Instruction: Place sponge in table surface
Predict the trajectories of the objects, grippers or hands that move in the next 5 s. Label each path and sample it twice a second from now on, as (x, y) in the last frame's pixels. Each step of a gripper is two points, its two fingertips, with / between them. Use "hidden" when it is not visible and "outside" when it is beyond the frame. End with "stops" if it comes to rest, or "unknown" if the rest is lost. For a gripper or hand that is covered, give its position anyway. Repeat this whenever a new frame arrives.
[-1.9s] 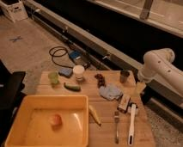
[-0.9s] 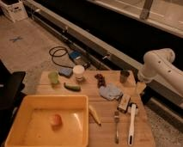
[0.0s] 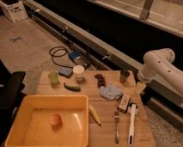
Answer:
robot's right gripper: (136, 94)/(138, 77) (136, 91)/(138, 74) (123, 82)/(124, 65) (113, 80)/(113, 62) (113, 80)/(113, 62) (107, 76)/(107, 58) (93, 71)/(91, 54) (81, 69)/(78, 52) (80, 69)/(77, 52) (76, 69)/(72, 52) (70, 70)/(65, 54)

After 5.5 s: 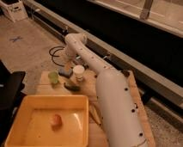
robot's right gripper: (66, 73)/(61, 59) (66, 76)/(61, 62) (66, 77)/(61, 63) (65, 77)/(61, 63) (62, 79)/(59, 65) (62, 79)/(62, 65) (65, 79)/(67, 65) (65, 80)/(68, 67) (65, 80)/(67, 68) (65, 80)/(66, 71) (65, 74)/(65, 73)

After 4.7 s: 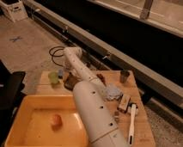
blue sponge: (65, 74) (63, 69) (63, 66) (65, 69) (64, 75) (64, 80) (65, 83) (66, 81) (66, 80) stops
robot's right gripper: (65, 78)/(65, 72) (64, 71)/(64, 71) (63, 68)/(63, 67) (67, 70)/(67, 69) (66, 77)/(65, 76) (65, 83)/(65, 82) (66, 85)/(66, 84) (67, 83)/(67, 82) (66, 85)/(66, 77) (66, 86)/(66, 75) (66, 85)/(65, 74)

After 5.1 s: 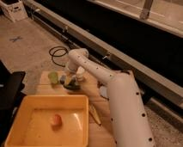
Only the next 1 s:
robot's right gripper: (66, 85)/(65, 74) (66, 79)/(66, 67) (68, 71)/(68, 58)

